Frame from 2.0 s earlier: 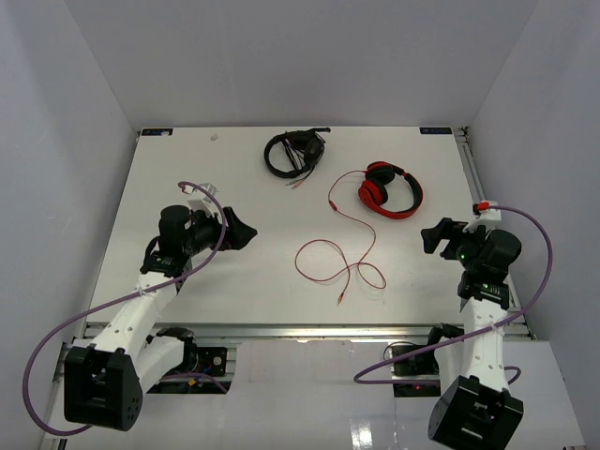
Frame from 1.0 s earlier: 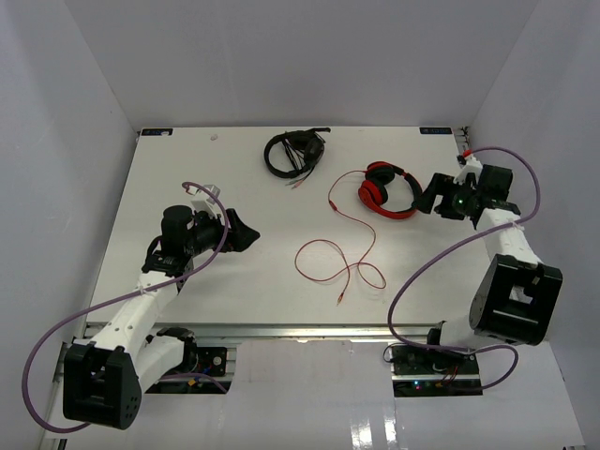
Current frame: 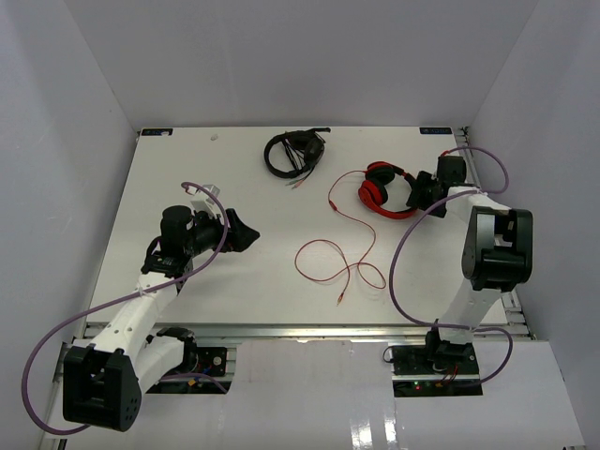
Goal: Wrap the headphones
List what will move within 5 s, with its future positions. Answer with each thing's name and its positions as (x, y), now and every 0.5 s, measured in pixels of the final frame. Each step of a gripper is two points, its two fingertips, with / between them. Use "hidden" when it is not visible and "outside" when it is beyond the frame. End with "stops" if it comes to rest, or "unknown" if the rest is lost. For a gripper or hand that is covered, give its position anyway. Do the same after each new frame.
red and black headphones: (390, 190) (389, 194) (378, 226) (377, 241) (379, 223) (383, 190) (387, 176) (391, 172) (390, 176) (389, 180) (397, 180)
red headphone cable: (344, 246) (342, 248) (340, 265) (341, 274) (342, 268) (343, 257) (345, 251) (345, 249) (344, 249) (343, 250) (338, 255)
robot's left gripper: (237, 231)/(259, 234) (237, 232)/(259, 234) (278, 253)/(294, 268) (311, 290)/(326, 313) (300, 282)/(319, 306) (298, 262)/(323, 283) (321, 229)/(346, 249) (325, 256)/(343, 279) (345, 244)/(364, 267) (348, 248)/(356, 256) (353, 271)/(353, 271)
robot's right gripper: (408, 204)/(426, 211) (413, 205)/(417, 206) (406, 217)/(409, 217) (401, 219)/(403, 218) (403, 205)/(405, 204) (406, 186)/(408, 186) (408, 178)/(410, 179) (412, 176)/(413, 177) (411, 182)/(412, 182) (408, 186)/(410, 187) (417, 189)/(418, 190)

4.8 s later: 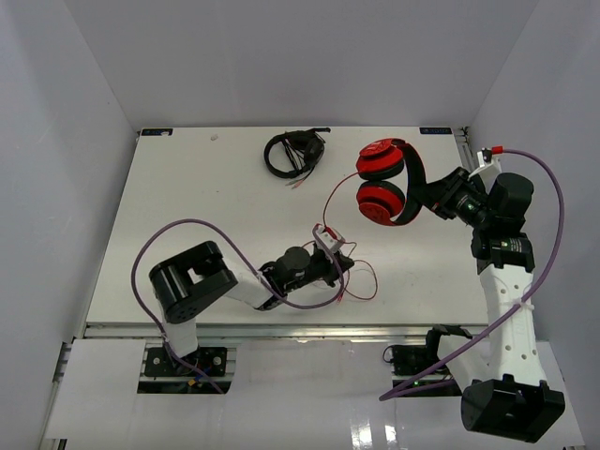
red and black headphones: (389, 182) (412, 175) (421, 189) (412, 211) (395, 228) (394, 247) (385, 281) (379, 306) (378, 307) (377, 290) (376, 265)
red headphone cable: (340, 251) (335, 262) (336, 263) (337, 268) (337, 274) (335, 267) (322, 254) (309, 242) (306, 247) (308, 261) (313, 266)
robot's left gripper: (354, 263)/(354, 263) (343, 303)/(343, 303) (328, 314)/(328, 314) (357, 287)/(357, 287) (347, 278)/(347, 278) (331, 254)/(331, 254) (332, 217)/(332, 217) (304, 179)/(304, 179) (295, 186)/(295, 186) (275, 220)/(275, 220) (301, 241)/(301, 241)
robot's right gripper: (411, 188)/(412, 189) (439, 189)/(441, 190) (461, 199)/(463, 200) (456, 210)/(459, 210) (424, 210)/(426, 209) (436, 212)/(439, 211) (398, 248)/(399, 246) (383, 262)/(384, 259) (381, 269)/(381, 267) (376, 260)/(377, 258) (376, 224)/(377, 223)

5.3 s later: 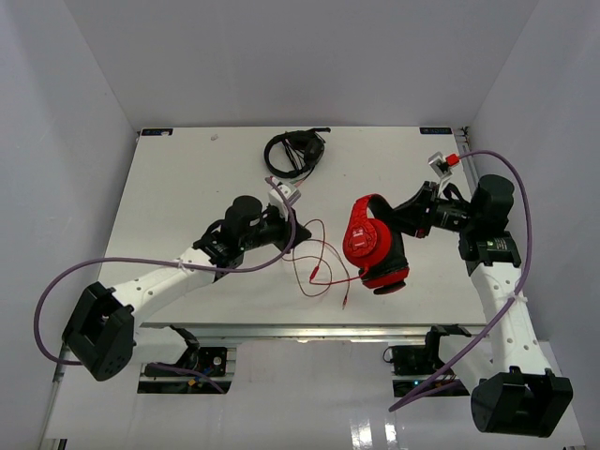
red and black headphones: (375, 245) (370, 256) (374, 285) (373, 294) (368, 297) (362, 300) (362, 304) (367, 295) (371, 275) (373, 247) (375, 215)
red headphone cable: (318, 263) (306, 243) (303, 235) (305, 231) (306, 229) (309, 229) (308, 235) (306, 243) (310, 246) (316, 247) (320, 250)
robot's left gripper: (311, 233)/(311, 233) (292, 190)/(292, 190) (292, 166)/(292, 166) (300, 144)/(300, 144) (308, 148)/(308, 148) (316, 146)/(316, 146) (311, 174)/(311, 174) (289, 203)/(289, 203) (296, 212)/(296, 212) (302, 212)/(302, 212) (307, 216)/(307, 216)
robot's right gripper: (378, 217)/(379, 216) (393, 229)/(395, 228) (396, 256)/(397, 254) (390, 259)/(391, 256) (384, 262)/(385, 260) (377, 263)/(378, 261) (367, 265)/(368, 263) (369, 255)/(369, 252) (378, 227)/(378, 224) (377, 210)/(377, 209) (384, 187)/(385, 187)

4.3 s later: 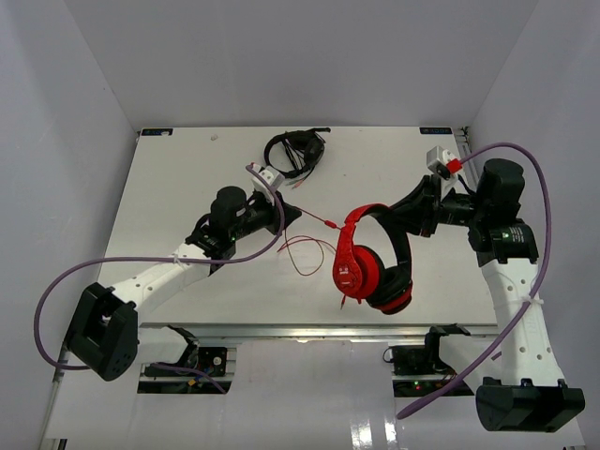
red and black headphones: (372, 262) (374, 230) (376, 198) (383, 177) (394, 185) (401, 196) (401, 207) (404, 200) (406, 195) stops
red headphone cable: (314, 246) (318, 249) (322, 252) (329, 257) (334, 260) (335, 259) (337, 262) (340, 262) stops
robot's left gripper: (299, 211)/(299, 211) (304, 213)/(304, 213) (314, 222)/(314, 222) (336, 241)/(336, 241) (356, 267)/(356, 267) (371, 277)/(371, 277) (378, 290)/(379, 290) (381, 301)/(382, 303) (380, 314)/(382, 316) (379, 319)/(380, 319) (363, 291)/(373, 305)
robot's right gripper: (377, 217)/(378, 214) (378, 200)/(379, 199) (389, 180)/(390, 180) (409, 177)/(411, 178) (425, 189)/(427, 190) (433, 200)/(436, 202) (435, 208)/(438, 209) (439, 203)/(441, 204) stops

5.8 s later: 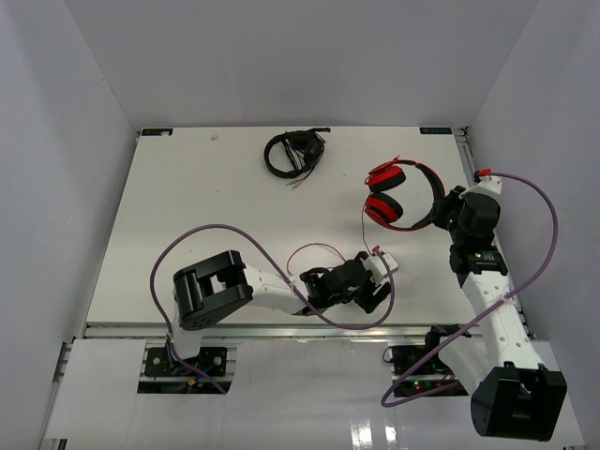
red and black headphones: (403, 195) (401, 197) (406, 197) (409, 202) (404, 210) (394, 225) (376, 247) (366, 263) (364, 250) (365, 233) (370, 218)
red headphone cable: (343, 258) (344, 260) (348, 265) (355, 274) (363, 276) (362, 271) (341, 257) (323, 256) (331, 255) (353, 251) (395, 246)
robot's left gripper: (371, 275)/(386, 296) (380, 290)/(380, 290) (387, 312)/(387, 312) (395, 328)/(395, 328) (402, 312)/(402, 312) (397, 275)/(397, 275) (352, 197)/(352, 197) (315, 210)/(315, 210) (318, 225)/(318, 225) (329, 242)/(331, 245) (337, 253)/(343, 259)
robot's right gripper: (436, 202)/(439, 202) (434, 203)/(437, 204) (440, 203)/(443, 204) (444, 209)/(447, 210) (441, 211)/(444, 212) (432, 215)/(434, 215) (403, 224)/(405, 223) (387, 231)/(388, 229) (378, 229)/(380, 228) (378, 216)/(380, 216) (384, 206)/(385, 206)

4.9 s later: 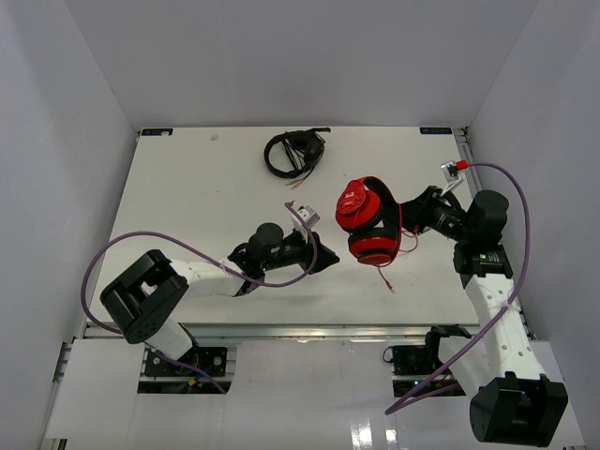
red and black headphones: (369, 220) (371, 213) (372, 210) (374, 206) (375, 205) (375, 205) (375, 207) (371, 219) (370, 246) (370, 262) (371, 266)
red headphone cable: (393, 246) (402, 248) (403, 248) (404, 247) (404, 247) (404, 247) (403, 247) (401, 245) (382, 242) (369, 244) (361, 242)
robot's left gripper: (336, 255)/(340, 259) (346, 267)/(353, 276) (358, 275)/(370, 289) (386, 246)/(400, 261) (401, 241)/(414, 254) (408, 235)/(420, 249) (422, 232)/(426, 239) (397, 246)/(397, 246) (381, 223)/(381, 223) (358, 218)/(358, 218) (341, 203)/(341, 203)
robot's right gripper: (383, 209)/(384, 209) (388, 203)/(389, 203) (391, 205)/(392, 205) (392, 207)/(393, 208) (393, 207)/(394, 207) (392, 208)/(393, 208) (390, 209)/(391, 209) (391, 217)/(392, 218) (390, 236)/(391, 235) (393, 240)/(395, 239) (394, 242)/(396, 241)

